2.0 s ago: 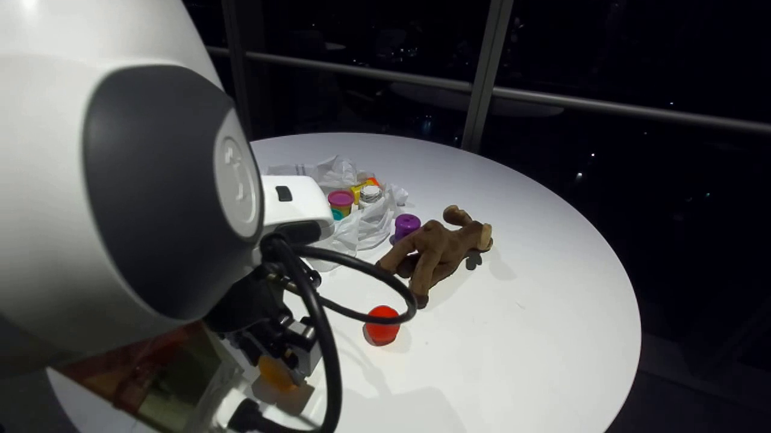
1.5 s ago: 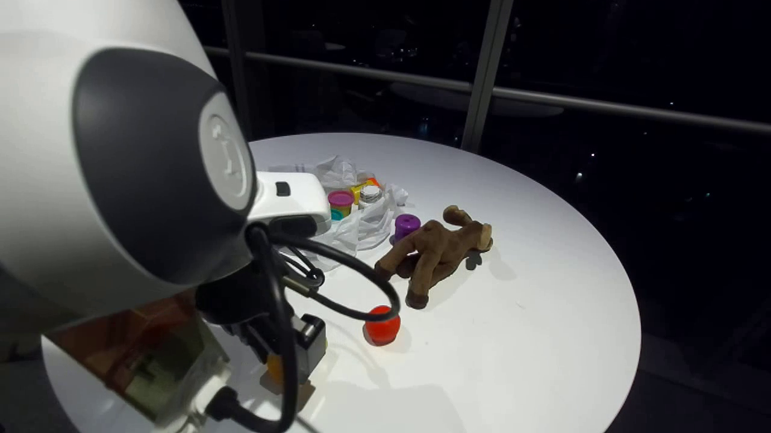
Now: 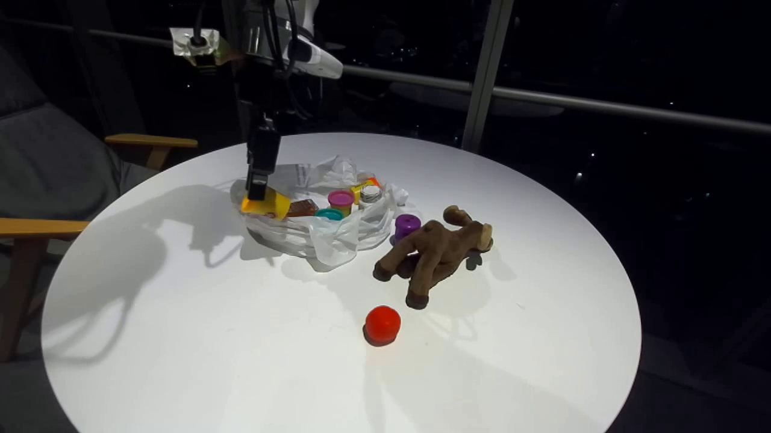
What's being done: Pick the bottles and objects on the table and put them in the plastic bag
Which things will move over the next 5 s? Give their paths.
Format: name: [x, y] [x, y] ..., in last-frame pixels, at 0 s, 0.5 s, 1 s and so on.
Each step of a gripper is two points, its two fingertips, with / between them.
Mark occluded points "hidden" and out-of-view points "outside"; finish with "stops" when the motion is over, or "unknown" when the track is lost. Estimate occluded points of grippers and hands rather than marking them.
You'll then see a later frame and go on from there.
yellow tub with orange lid: [265, 204] [265, 204] [265, 203] [270, 203] [283, 206] [294, 207] [298, 206] [311, 200] [324, 196] [332, 206] [331, 207]
gripper: [259, 200]/[256, 193] [241, 196]/[242, 185] [247, 191]/[249, 180] [266, 208]/[265, 196] [282, 214]/[279, 201] [293, 214]/[289, 200] [290, 219]/[287, 205] [296, 203]/[295, 188] [319, 202]/[321, 188] [335, 193]/[342, 170] [334, 175]/[338, 148]

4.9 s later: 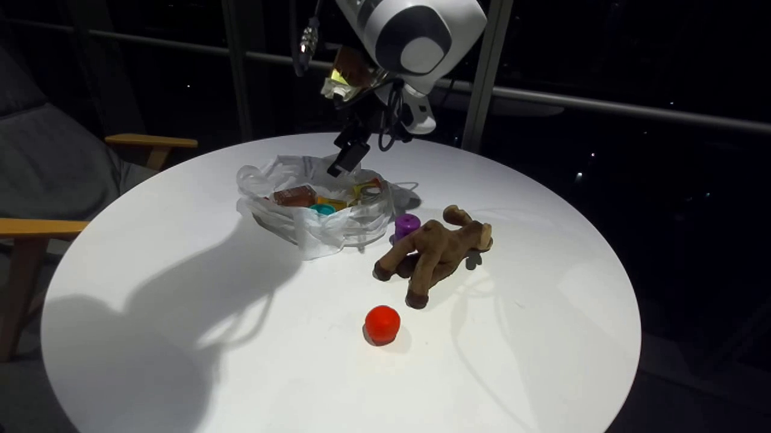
small purple tub: [407, 229] [407, 229] [407, 229] [407, 229] [407, 229] [407, 229] [407, 230] [407, 230] [407, 230] [407, 217] [381, 169]
gripper: [333, 176]/[338, 149] [344, 158]/[335, 135] [390, 180]/[367, 155] [409, 214]/[397, 179] [410, 222]/[407, 188] [414, 231]/[416, 199] [417, 231]/[421, 202] [409, 232]/[415, 205] [404, 236]/[410, 212] [407, 235]/[410, 222] [388, 152]/[388, 140]

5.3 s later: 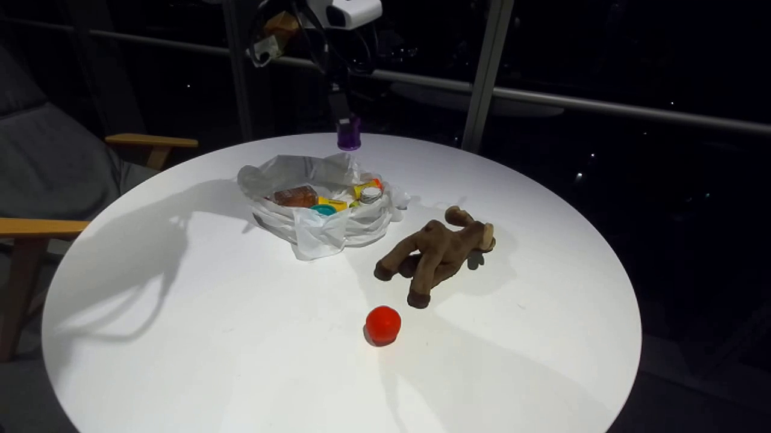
small purple tub: [348, 133] [337, 176] [340, 183] [337, 186] [331, 191] [331, 191] [331, 191] [331, 191] hidden hidden hidden
gripper: [350, 132]/[349, 121] [337, 176]/[335, 165] [344, 184]/[342, 172] [338, 190]/[335, 178] [333, 185]/[326, 163] [349, 122]/[333, 101] [379, 167]/[352, 145] [397, 276]/[366, 229] [385, 343]/[358, 289] [396, 357]/[373, 304] [397, 342]/[388, 317]

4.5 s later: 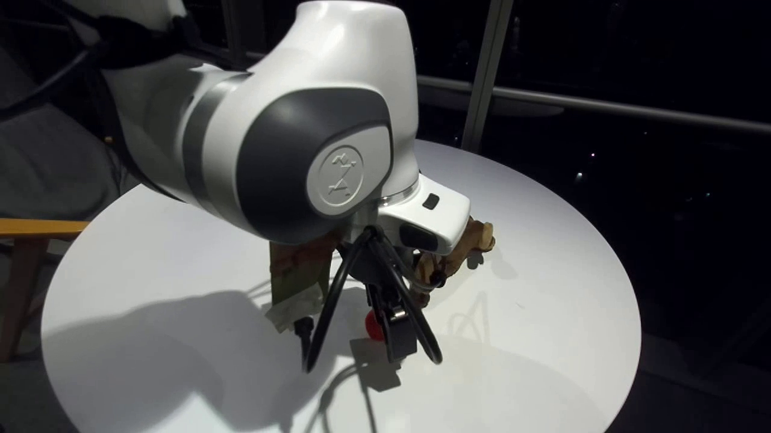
red ball: [383, 325] [384, 324] [336, 221] [292, 164] [302, 171] [306, 188] stops
brown plush animal: [437, 253] [437, 253] [437, 253] [437, 253] [437, 253] [437, 253] [437, 253] [437, 253] [437, 253] [437, 254] [387, 206]
gripper: [396, 356]/[374, 305] [397, 341]/[388, 317] [349, 236]/[341, 219] [300, 169]/[293, 155] [311, 177]/[305, 162] [303, 144]/[289, 118] [369, 125]/[335, 113] [444, 204]/[394, 191] [435, 234]/[390, 217] [447, 247]/[416, 234] [452, 213]/[446, 211]

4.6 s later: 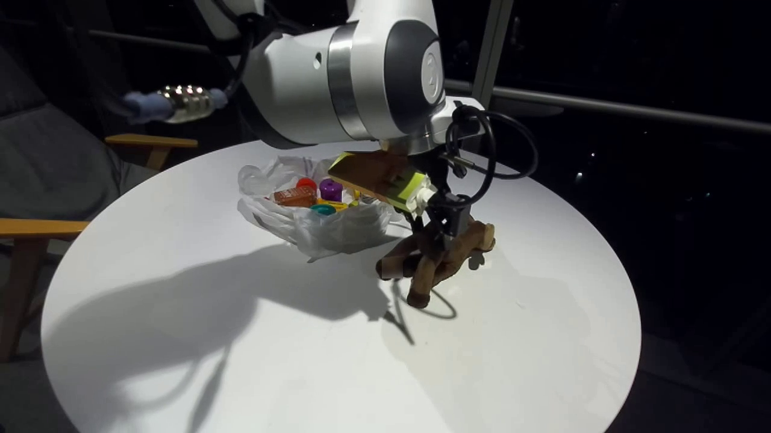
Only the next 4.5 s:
brown plush animal: [437, 254] [375, 194] [313, 134] [275, 109] [287, 146] [299, 157] [310, 168] [315, 174] stops
gripper: [446, 247]/[420, 235] [451, 191]/[446, 190] [328, 79]/[324, 76] [266, 95]/[262, 92] [285, 132]/[282, 129] [312, 155]/[308, 151] [333, 172]/[319, 159] [315, 162]/[280, 134] [342, 123]/[303, 99] [365, 58]/[320, 56]

